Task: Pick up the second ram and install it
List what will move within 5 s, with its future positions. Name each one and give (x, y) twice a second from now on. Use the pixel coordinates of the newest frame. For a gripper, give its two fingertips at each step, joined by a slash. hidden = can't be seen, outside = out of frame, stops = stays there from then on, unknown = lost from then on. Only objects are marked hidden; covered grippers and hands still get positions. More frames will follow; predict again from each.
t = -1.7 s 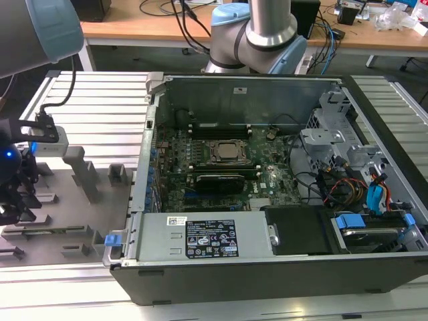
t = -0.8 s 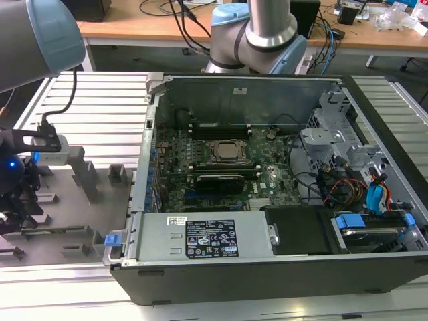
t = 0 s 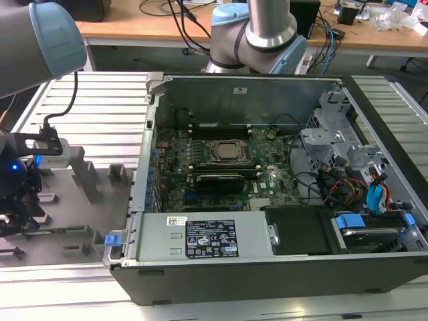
black robot gripper: (36, 229)/(42, 216) (39, 231)/(44, 218) (41, 234)/(46, 221) (43, 236)/(48, 223) (46, 238)/(50, 225) (46, 236)/(49, 227) (46, 234)/(48, 228) (46, 233)/(47, 229) (44, 232)/(46, 228) stops

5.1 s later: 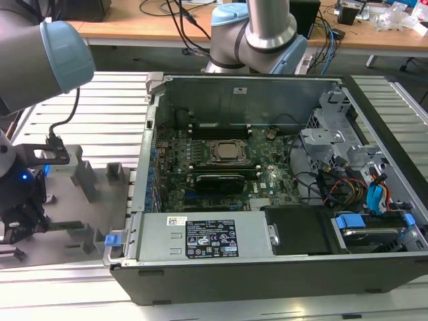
green RAM stick: (39, 227) (36, 224) (34, 222) (33, 219) (30, 215) (27, 211) (23, 206) (20, 202) (16, 197) (13, 192) (9, 188)
black robot gripper: (41, 229)/(43, 225) (39, 227)/(40, 223) (37, 225)/(38, 221) (35, 222)/(37, 218) (32, 218)/(34, 214) (29, 214)/(31, 210) (26, 210)/(27, 206) (22, 205)/(24, 201) (19, 201)/(20, 197) (15, 196)/(17, 192) (12, 192)/(13, 188)

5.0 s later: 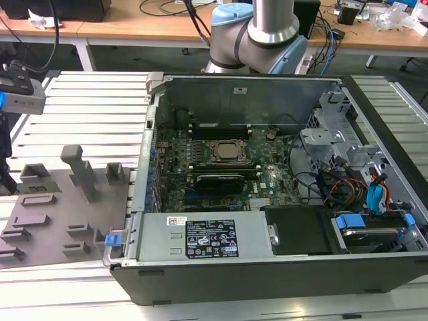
green RAM stick: (9, 188) (6, 184) (3, 179) (2, 175) (1, 171) (1, 166) (0, 161) (0, 152) (0, 143) (0, 132) (0, 122)

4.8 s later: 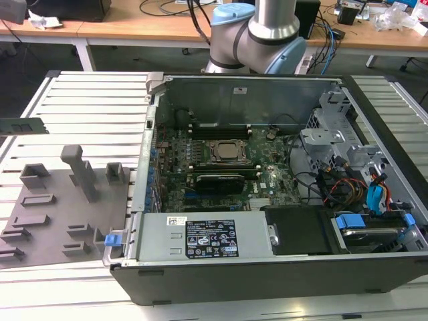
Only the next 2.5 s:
green RAM stick: (0, 126) (0, 115) (4, 107) (12, 107) (21, 107) (27, 106)

